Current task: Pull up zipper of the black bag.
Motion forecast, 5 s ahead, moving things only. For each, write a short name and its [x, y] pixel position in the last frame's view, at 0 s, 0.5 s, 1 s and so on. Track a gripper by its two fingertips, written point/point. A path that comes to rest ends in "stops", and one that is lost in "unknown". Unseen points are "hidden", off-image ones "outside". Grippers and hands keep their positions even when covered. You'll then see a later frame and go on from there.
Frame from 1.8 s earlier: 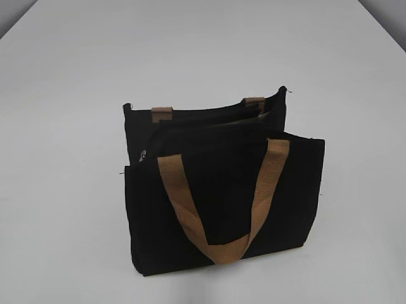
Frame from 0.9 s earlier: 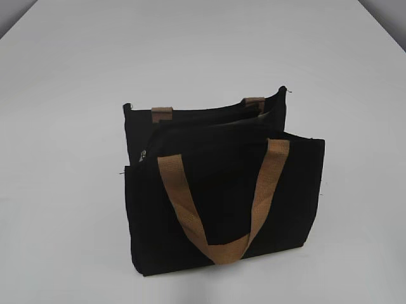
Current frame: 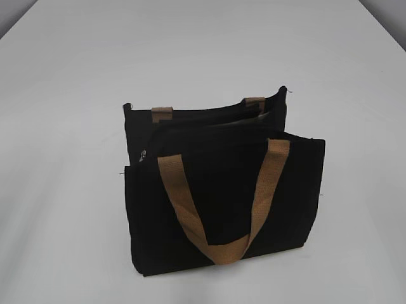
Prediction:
robot's left gripper: outside [3, 106]/[26, 100] [23, 153]/[51, 152] [62, 170]/[86, 176] [118, 211]/[137, 225] [133, 188]/[153, 199] [132, 185]/[133, 185] [99, 170]/[100, 171] [89, 144]/[90, 144] [98, 146]/[99, 146] [98, 146]/[99, 146]
robot's right gripper: outside outside [377, 149]/[405, 133] [368, 150]/[396, 134] [368, 150]/[395, 134] [368, 150]/[395, 134] [366, 151]/[393, 134] [321, 144]/[341, 121] [217, 119]/[226, 97] [118, 142]/[125, 119] [103, 143]/[108, 115]

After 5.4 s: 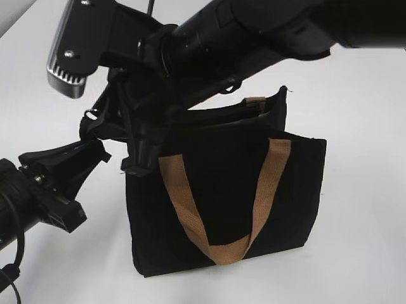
robot's left gripper: [98, 146]/[99, 146] [98, 146]/[99, 146] [98, 146]/[99, 146] [98, 146]/[99, 146] [85, 178]/[86, 179] [90, 189]/[91, 189] [97, 194]/[98, 195] [100, 197]/[101, 198] [102, 199]/[103, 199] [102, 200]/[103, 201] [91, 201]/[92, 201]
robot's right gripper: [97, 130]/[99, 116] [93, 119]/[95, 109] [83, 116]/[87, 107] [86, 108]/[86, 108] [106, 97]/[108, 90] [127, 148]/[129, 125] [131, 161]/[134, 139] [125, 156]/[128, 137] [115, 155]/[118, 137] [105, 156]/[107, 142] [104, 147]/[104, 141]

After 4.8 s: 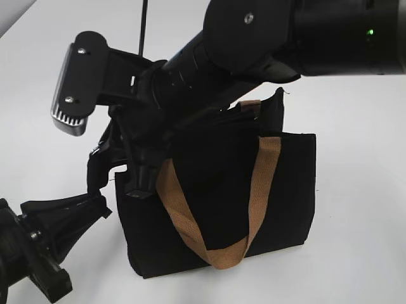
robot's left gripper: [101, 200]/[102, 201] [74, 190]/[75, 190] [76, 187]/[77, 187] [58, 171]/[59, 171] [52, 156]/[53, 156] [44, 138]/[45, 139] [56, 110]/[57, 110] [61, 109]/[62, 110] [67, 102]/[68, 103] [71, 96]/[72, 97] [55, 101]/[55, 102]
robot's right gripper: [105, 152]/[106, 147] [108, 140]/[109, 134] [115, 136]/[117, 131] [120, 159]/[123, 147] [118, 154]/[122, 130] [132, 170]/[138, 148] [129, 160]/[136, 142] [126, 154]/[135, 139] [123, 152]/[137, 138] [139, 148]/[143, 143] [155, 150]/[155, 149]

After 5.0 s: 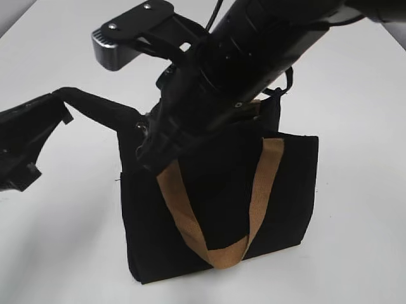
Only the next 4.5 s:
robot's left gripper: [55, 101]/[55, 102] [70, 157]/[71, 157] [72, 184]/[73, 184] [71, 185]/[72, 185] [88, 209]/[100, 211] outside outside stops
robot's right gripper: [155, 150]/[155, 149] [173, 146]/[173, 146] [224, 122]/[224, 122] [311, 97]/[311, 97] [346, 110]/[368, 101] outside outside stops

